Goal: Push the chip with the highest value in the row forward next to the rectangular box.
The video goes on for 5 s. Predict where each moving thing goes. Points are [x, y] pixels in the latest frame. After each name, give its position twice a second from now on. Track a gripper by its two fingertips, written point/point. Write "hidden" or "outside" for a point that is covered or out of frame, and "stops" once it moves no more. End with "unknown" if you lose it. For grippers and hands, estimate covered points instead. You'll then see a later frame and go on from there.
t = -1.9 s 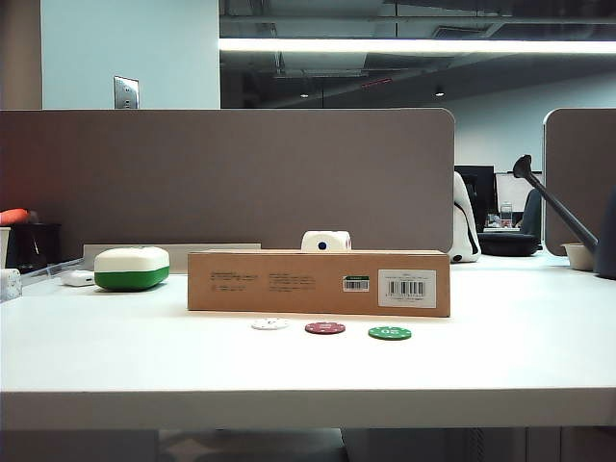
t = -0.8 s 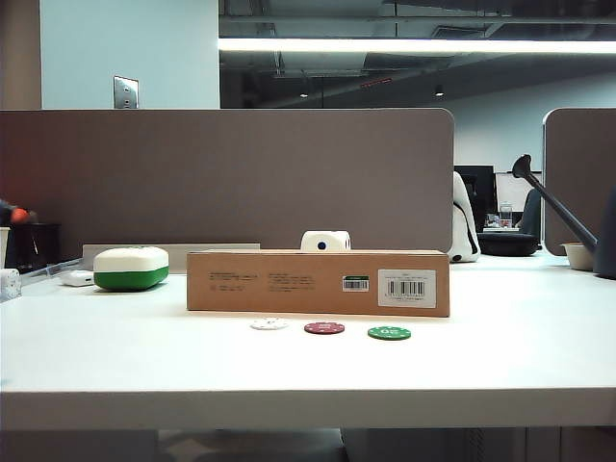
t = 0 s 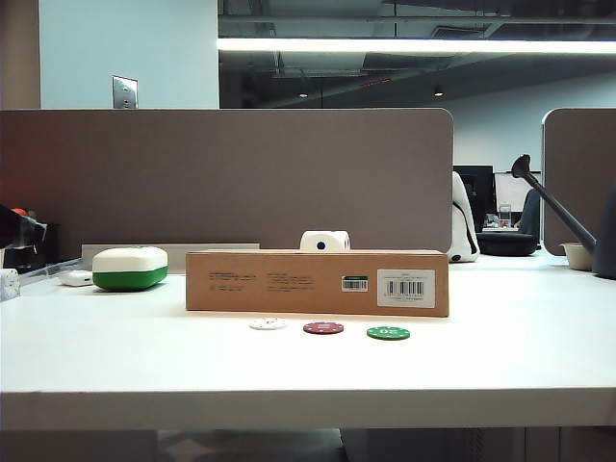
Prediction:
green poker chip: [390, 333] [390, 333] [390, 333] [390, 333] [390, 333] [390, 333] [382, 330] [371, 325] [365, 321] stops
robot's left gripper: [46, 236]/[46, 236] [46, 236]/[46, 236] [48, 236]/[48, 236] [71, 235]/[71, 235] [70, 234]/[70, 234] stops
robot's right gripper: outside outside outside [377, 234]/[377, 234] [380, 326]/[380, 326] [396, 345]/[396, 345] [404, 339]/[404, 339] [380, 335]/[380, 335] [377, 330]/[377, 330] [376, 326]/[376, 326] [376, 324]/[376, 324]

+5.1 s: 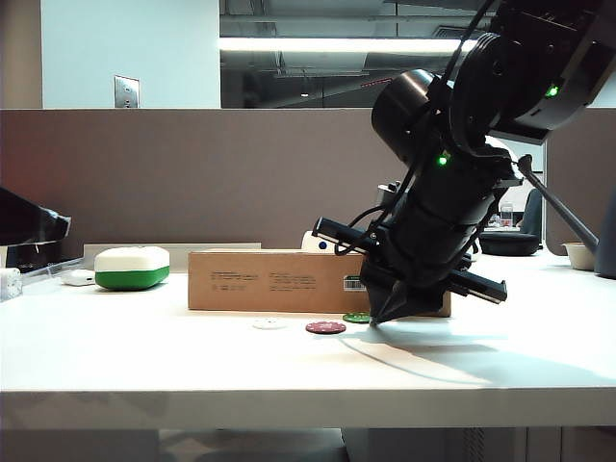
robot's left gripper: [69, 230]/[69, 230] [69, 230]/[69, 230] [69, 230]/[69, 230] [65, 189]/[65, 189] [35, 187]/[35, 187] outside outside stops
robot's right gripper: [377, 323]/[377, 323] [382, 320]/[382, 320] [379, 316]/[379, 316] [460, 237]/[460, 237] [496, 88]/[496, 88] outside outside outside outside outside outside

